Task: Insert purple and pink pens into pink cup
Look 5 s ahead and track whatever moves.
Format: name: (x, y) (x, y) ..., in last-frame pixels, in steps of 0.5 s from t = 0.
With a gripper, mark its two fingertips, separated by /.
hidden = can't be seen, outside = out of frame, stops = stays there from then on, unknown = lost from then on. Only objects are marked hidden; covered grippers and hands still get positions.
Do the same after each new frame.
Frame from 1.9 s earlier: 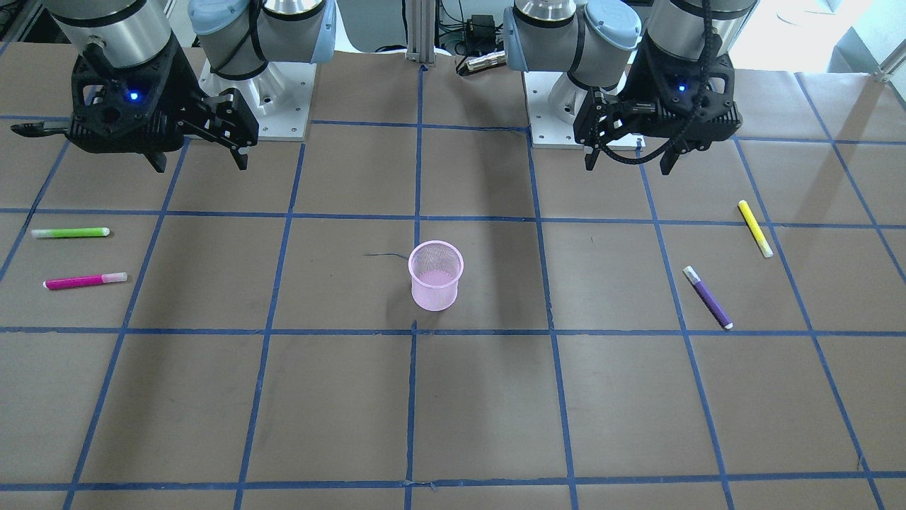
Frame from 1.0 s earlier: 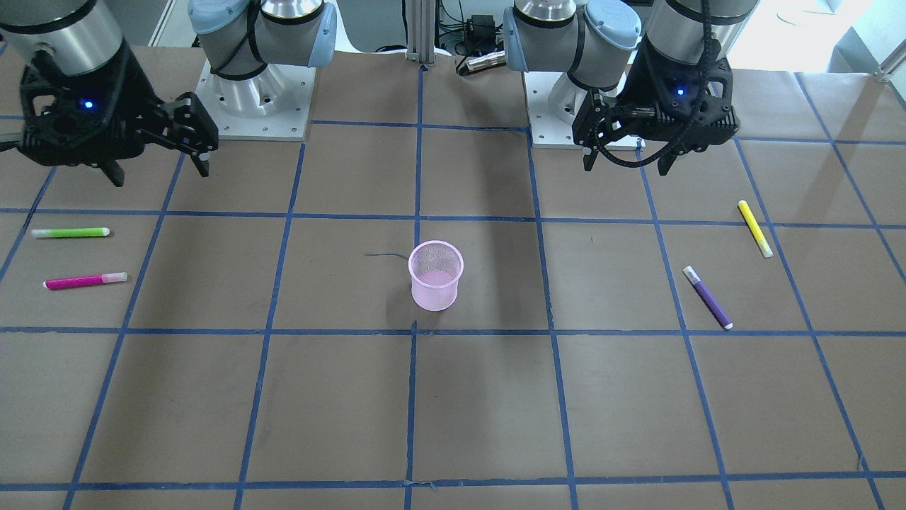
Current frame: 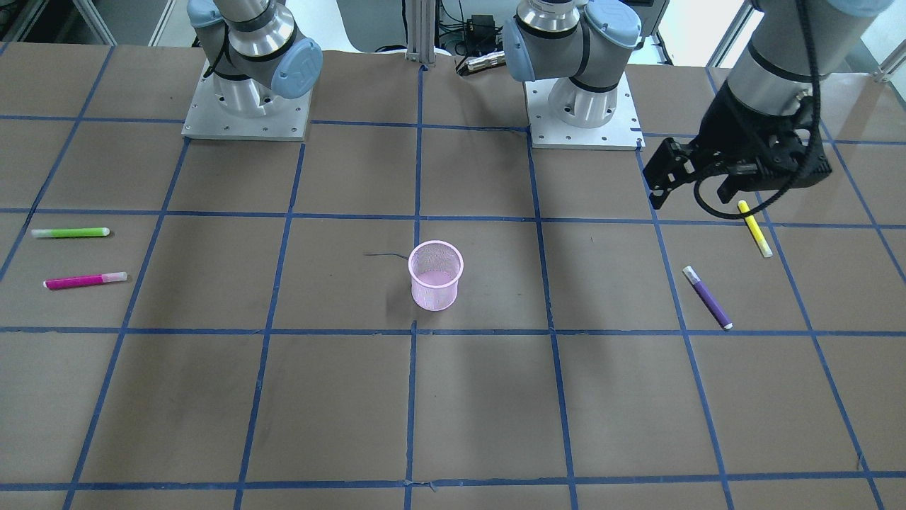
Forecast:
pink pen: (85, 281) (85, 281) (85, 281) (85, 281) (85, 281) (86, 279) (87, 277) (74, 276) (75, 268) (131, 249) (186, 231)
purple pen: (708, 297) (708, 297) (708, 297) (708, 297) (708, 297) (708, 297) (708, 297) (711, 298) (719, 293) (725, 276) (732, 258)
robot's left gripper: (719, 202)/(658, 208) (787, 241)/(741, 258) (785, 287)/(744, 304) (760, 308)/(721, 325) (745, 313)/(709, 329) (738, 314)/(707, 327) (731, 315)/(706, 326) (721, 316)/(714, 319) (744, 323)/(737, 326) (767, 316)/(758, 319) (754, 285)/(745, 288)
robot's right gripper: outside outside (30, 265)/(10, 311) (61, 260)/(50, 302) (62, 263)/(55, 303) (67, 265)/(63, 301) (69, 272)/(66, 293) (62, 276)/(61, 284) (15, 263)/(12, 272) (40, 233)/(35, 243) (137, 215)/(132, 225)

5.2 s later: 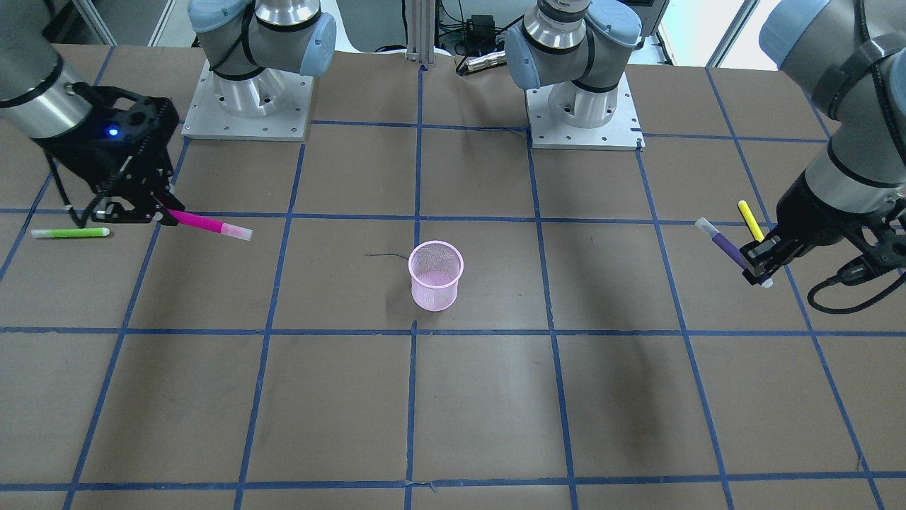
pink pen: (207, 224) (280, 232) (354, 239) (410, 248) (418, 257) (427, 266) stops
purple pen: (735, 252) (727, 255) (720, 257) (704, 260) (663, 262) (622, 264) (560, 262) (481, 256) (468, 262) (460, 270) (453, 277)
robot's left gripper: (756, 276)/(746, 280) (743, 279)/(734, 283) (738, 280)/(729, 285) (736, 282)/(727, 286) (733, 284)/(724, 288) (681, 289)/(671, 293) (556, 281)/(545, 285) (485, 274)/(475, 278) (469, 281)/(460, 285) (462, 286)/(453, 290) (465, 288)/(456, 292)
robot's right gripper: (181, 210)/(176, 221) (297, 211)/(293, 221) (368, 219)/(364, 227) (398, 235)/(395, 242) (404, 232)/(396, 256) (371, 208)/(337, 249) (293, 178)/(227, 209) (277, 160)/(202, 173) (281, 153)/(208, 154) stops

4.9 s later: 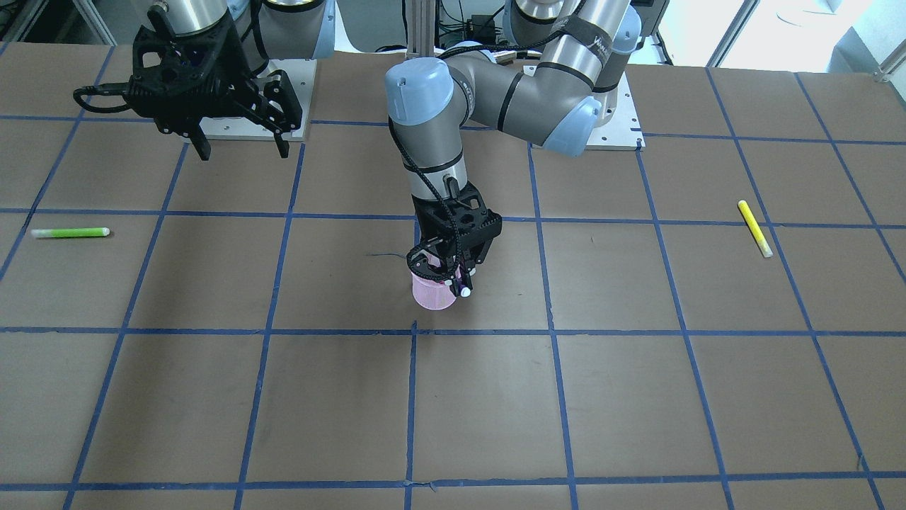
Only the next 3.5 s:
robot's left gripper: (465, 288)/(456, 292) (476, 280)/(439, 296) (487, 273)/(436, 295) (570, 275)/(512, 295) (693, 246)/(628, 255) (680, 212)/(619, 216) (653, 195)/(590, 197) (653, 192)/(590, 191)

